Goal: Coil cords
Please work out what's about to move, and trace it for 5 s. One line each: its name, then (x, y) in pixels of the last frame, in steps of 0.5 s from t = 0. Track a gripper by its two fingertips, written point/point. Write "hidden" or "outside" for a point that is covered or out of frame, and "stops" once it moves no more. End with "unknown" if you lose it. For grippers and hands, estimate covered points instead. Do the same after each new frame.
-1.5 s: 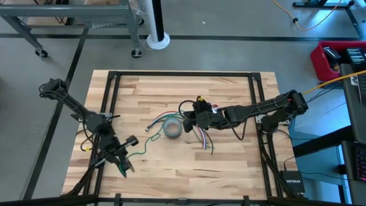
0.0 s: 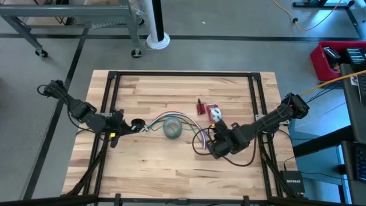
black wire spool: (138, 125) (134, 112) (129, 100) (130, 104) (133, 122) (131, 152) (129, 166) (126, 180) (130, 180) (147, 168) (154, 158)
green cord: (161, 125) (161, 122) (160, 118) (166, 122) (175, 131) (176, 142) (175, 147) (173, 151) (173, 152) (182, 150) (183, 147)
robot's left gripper: (136, 131)/(136, 131) (138, 125)/(138, 125) (133, 107)/(133, 107) (130, 106)/(130, 106) (133, 129)/(133, 129) (126, 159)/(126, 159) (123, 172)/(123, 172) (117, 186)/(117, 186) (117, 189)/(117, 189) (148, 170)/(148, 171) (149, 167)/(149, 167)
robot's right gripper: (217, 136)/(217, 135) (217, 136)/(217, 136) (217, 137)/(217, 137) (223, 140)/(223, 140) (228, 139)/(228, 139) (223, 132)/(223, 132) (224, 128)/(225, 128) (228, 120)/(228, 120) (228, 115)/(228, 115) (227, 121)/(227, 121) (220, 130)/(224, 129)

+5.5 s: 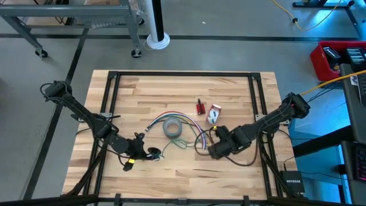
black wire spool: (154, 154) (154, 157) (158, 163) (164, 164) (167, 162) (168, 161) (169, 161) (168, 161) (167, 161) (168, 158) (180, 136)
green cord: (178, 144) (175, 145) (172, 148) (172, 153) (173, 154) (173, 154) (174, 154) (174, 154) (173, 154) (174, 153) (184, 148)
robot's left gripper: (150, 159)/(150, 159) (151, 161)/(151, 161) (151, 166)/(151, 166) (159, 170)/(159, 170) (163, 164)/(163, 164) (163, 164)/(163, 164) (163, 165)/(163, 165) (161, 165)/(161, 166) (157, 162)/(157, 162) (153, 164)/(152, 167) (154, 156)/(153, 158)
robot's right gripper: (218, 149)/(224, 147) (181, 148)/(185, 145) (170, 152)/(172, 150) (168, 157)/(170, 154) (169, 157)/(171, 155) (173, 159)/(175, 156) (172, 159)/(172, 159) (172, 159)/(172, 159) (170, 158)/(170, 158) (171, 159)/(171, 159) (182, 134)/(182, 134)

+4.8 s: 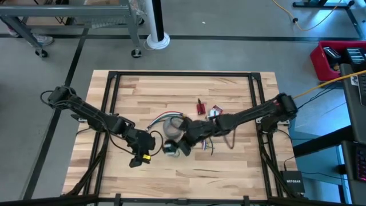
black wire spool: (170, 148) (196, 120) (204, 111) (224, 105) (223, 107) (217, 111) (212, 113) (212, 108) (213, 106) stops
green cord: (177, 149) (194, 146) (222, 135) (223, 123) (222, 122) (220, 124) (219, 124) (220, 123) stops
robot's left gripper: (150, 160)/(149, 163) (161, 152)/(160, 154) (173, 135)/(173, 137) (176, 123)/(177, 125) (179, 114)/(180, 115) (191, 128)/(191, 130) (203, 126)/(203, 131) (211, 124)/(212, 130) (209, 118)/(212, 124) (215, 116)/(217, 121) (215, 115)/(217, 119)
robot's right gripper: (175, 148)/(175, 148) (201, 118)/(201, 118) (208, 110)/(208, 110) (228, 104)/(228, 104) (228, 109)/(228, 109) (217, 113)/(217, 113) (214, 111)/(214, 111) (214, 106)/(214, 106) stops

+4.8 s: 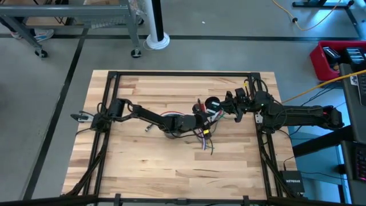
black wire spool: (213, 105) (213, 105) (213, 105) (214, 108) (215, 116) (215, 121) (216, 122) (216, 122) (215, 117) (215, 115) (215, 114)
green cord: (220, 120) (222, 121) (224, 122) (217, 122) (211, 126) (209, 129) (207, 130) (207, 131) (210, 128) stops
robot's left gripper: (215, 114)/(217, 120) (216, 117)/(216, 117) (216, 120)/(216, 120) (207, 122)/(207, 122) (200, 116)/(200, 116) (200, 121)/(200, 121) (202, 120)/(202, 120) (201, 126)/(201, 126) (209, 114)/(209, 114) (213, 114)/(213, 114) (213, 121)/(213, 125)
robot's right gripper: (215, 105)/(215, 105) (215, 104)/(215, 104) (215, 105)/(215, 105) (215, 107)/(215, 107) (217, 118)/(217, 118) (220, 125)/(220, 125) (222, 128)/(222, 128) (221, 121)/(221, 121) (220, 118)/(220, 117) stops

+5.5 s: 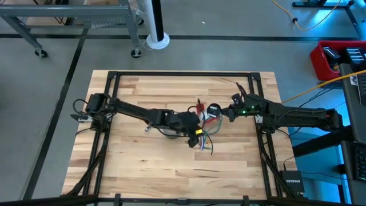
black wire spool: (214, 110) (214, 110) (214, 109) (214, 111) (213, 114) (215, 117) (217, 120) (217, 121) (214, 118) (208, 113) (207, 110)
green cord: (213, 127) (213, 127) (213, 127) (213, 127) (212, 128) (210, 129) (209, 129) (207, 126) stops
robot's left gripper: (202, 129)/(204, 133) (205, 130)/(207, 134) (202, 130)/(204, 133) (201, 123)/(201, 123) (195, 126)/(195, 126) (196, 120)/(196, 120) (198, 118)/(198, 118) (206, 110)/(206, 110) (211, 114)/(211, 114) (213, 121)/(213, 121) (213, 124)/(213, 124)
robot's right gripper: (217, 112)/(217, 112) (217, 111)/(217, 111) (217, 110)/(217, 110) (217, 113)/(217, 113) (217, 115)/(217, 115) (220, 120)/(220, 120) (221, 122)/(221, 122) (222, 122)/(222, 122) (219, 120)/(219, 120) (211, 113)/(211, 113) (208, 109)/(208, 109)

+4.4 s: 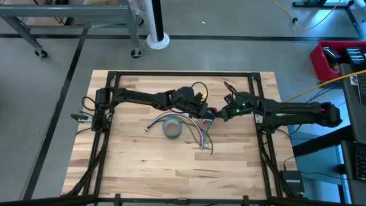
black wire spool: (209, 114) (207, 111) (206, 108) (205, 106) (204, 106) (205, 106) (207, 106) (210, 109) (213, 114) (211, 117) (208, 115)
green cord: (207, 125) (207, 124) (206, 123) (206, 121) (206, 119) (205, 119) (205, 119) (205, 119) (204, 120) (203, 120) (201, 118)
robot's left gripper: (213, 119)/(213, 119) (213, 123)/(213, 124) (210, 126)/(210, 126) (204, 122)/(204, 122) (200, 121)/(200, 122) (196, 121)/(197, 123) (197, 120)/(197, 121) (195, 117)/(195, 117) (194, 114)/(194, 114) (197, 109)/(197, 109) (190, 112)/(191, 112)
robot's right gripper: (213, 115)/(213, 115) (208, 109)/(208, 109) (208, 107)/(208, 107) (208, 107)/(208, 107) (208, 108)/(208, 108) (209, 108)/(209, 108) (210, 107)/(210, 107) (214, 108)/(214, 108) (219, 117)/(219, 117) (216, 119)/(216, 119) (213, 118)/(213, 118)

